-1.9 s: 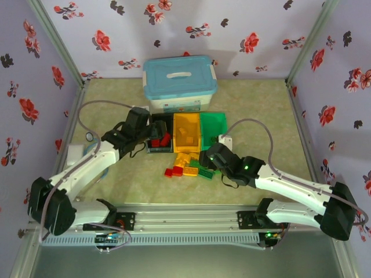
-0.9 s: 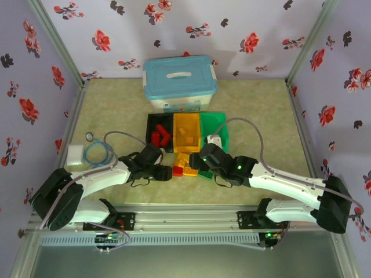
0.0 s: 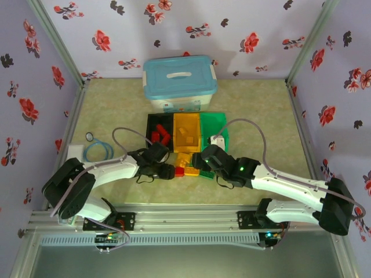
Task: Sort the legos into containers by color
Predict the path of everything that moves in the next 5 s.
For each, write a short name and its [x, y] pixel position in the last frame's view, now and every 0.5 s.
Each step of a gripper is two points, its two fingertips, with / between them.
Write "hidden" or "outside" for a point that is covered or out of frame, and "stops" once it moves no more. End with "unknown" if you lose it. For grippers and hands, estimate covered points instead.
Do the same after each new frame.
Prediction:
robot's left gripper: [161, 173]/[172, 174] [161, 172]/[170, 173] [161, 172]/[167, 173] [162, 166]/[167, 167] [158, 160]/[173, 163] [161, 159]/[174, 162] [164, 160]/[172, 162] [158, 139]/[165, 140] [148, 124]/[164, 124] [162, 156]/[177, 160] [169, 168]/[183, 172]

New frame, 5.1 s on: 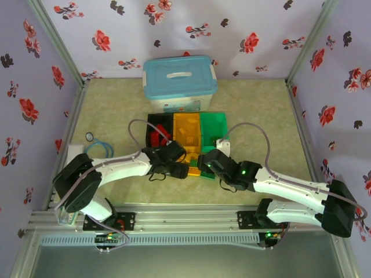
small yellow brick: hidden hidden [176, 166] [176, 166] [176, 166] hidden hidden hidden hidden hidden [185, 138]
robot's left gripper: [170, 168]/[184, 171] [176, 170]/[184, 171] [169, 162]/[176, 163] [157, 131]/[164, 131] [151, 126]/[167, 127] [161, 158]/[177, 161] [168, 165]/[181, 168] [173, 163]/[180, 165] [174, 156]/[180, 158] [177, 127]/[183, 128] [169, 125]/[182, 127]

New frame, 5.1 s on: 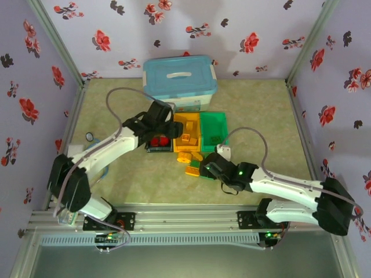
long yellow brick: [193, 171] [193, 171] [185, 169] [177, 166] [173, 164] stops
robot's left gripper: [167, 126]/[180, 128] [157, 145]/[167, 147] [154, 148]/[164, 150] [153, 151]/[163, 152] [154, 151]/[163, 152] [153, 152]/[163, 153] [152, 153]/[162, 154] [149, 154]/[159, 154] [149, 154]/[158, 155] [150, 160]/[162, 161] [154, 165]/[167, 166]
robot's right gripper: [205, 165]/[220, 166] [205, 172]/[220, 174] [205, 171]/[216, 175] [207, 169]/[214, 173] [212, 170]/[218, 172] [210, 166]/[223, 171] [203, 167]/[221, 174] [205, 170]/[219, 175] [201, 166]/[213, 170] [215, 137]/[227, 141] [208, 127]/[226, 133]

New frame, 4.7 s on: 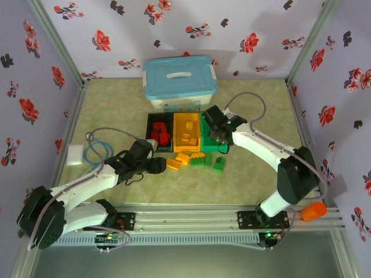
long yellow brick: [173, 164] [173, 164] [173, 164] hidden hidden hidden hidden [185, 133] stops
robot's left gripper: [152, 162]/[164, 163] [154, 165]/[168, 167] [159, 162]/[174, 165] [167, 162]/[181, 166] [170, 163]/[176, 165] [174, 149]/[179, 150] [174, 122]/[189, 126] [168, 131]/[183, 135] [159, 145]/[173, 149] [155, 151]/[169, 154] [153, 164]/[166, 166]
robot's right gripper: [216, 133]/[228, 137] [207, 132]/[225, 137] [216, 149]/[234, 157] [220, 154]/[237, 162] [222, 157]/[239, 166] [224, 159]/[240, 167] [226, 159]/[241, 168] [221, 166]/[237, 172] [215, 165]/[227, 170] [218, 165]/[225, 167] [218, 135]/[225, 138]

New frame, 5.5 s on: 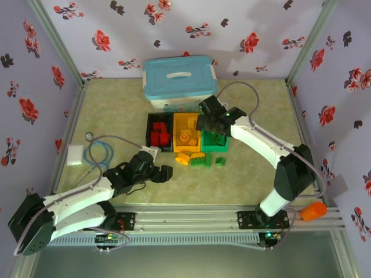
chunky yellow brick: [183, 159] hidden hidden hidden hidden hidden [190, 133] [191, 131] stops
robot's left gripper: [156, 166]/[171, 169] [164, 161]/[180, 165] [174, 155]/[188, 161] [177, 156]/[191, 161] [178, 158]/[189, 162] [177, 145]/[188, 149] [174, 120]/[190, 124] [164, 131]/[181, 136] [162, 153]/[177, 158] [158, 159]/[172, 164] [159, 158]/[173, 163]
robot's right gripper: [204, 125]/[225, 128] [214, 139]/[235, 144] [218, 149]/[237, 155] [220, 150]/[239, 157] [221, 151]/[239, 157] [221, 154]/[239, 161] [219, 156]/[237, 162] [221, 160]/[235, 165] [221, 160]/[234, 163] [218, 160]/[227, 163] [220, 156]/[226, 157]

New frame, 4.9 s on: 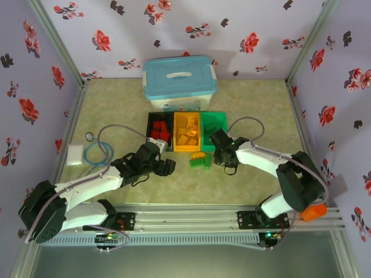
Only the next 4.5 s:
narrow green brick: [208, 161] [208, 161] [208, 161] [207, 161] [207, 161] [210, 151] [208, 132] stops
robot's left gripper: [158, 158]/[173, 163] [166, 161]/[179, 167] [170, 165]/[182, 171] [171, 165]/[183, 170] [171, 165]/[182, 170] [171, 164]/[182, 169] [172, 166]/[185, 171] [180, 163]/[194, 167] [185, 161]/[200, 166] [188, 160]/[202, 165]
robot's right gripper: [220, 160]/[226, 161] [212, 128]/[225, 131] [208, 143]/[224, 145] [203, 156]/[213, 157] [205, 158]/[208, 158] [208, 145]/[212, 146] [207, 124]/[225, 127] [217, 136]/[236, 140] [219, 144]/[236, 149] [220, 148]/[236, 153]

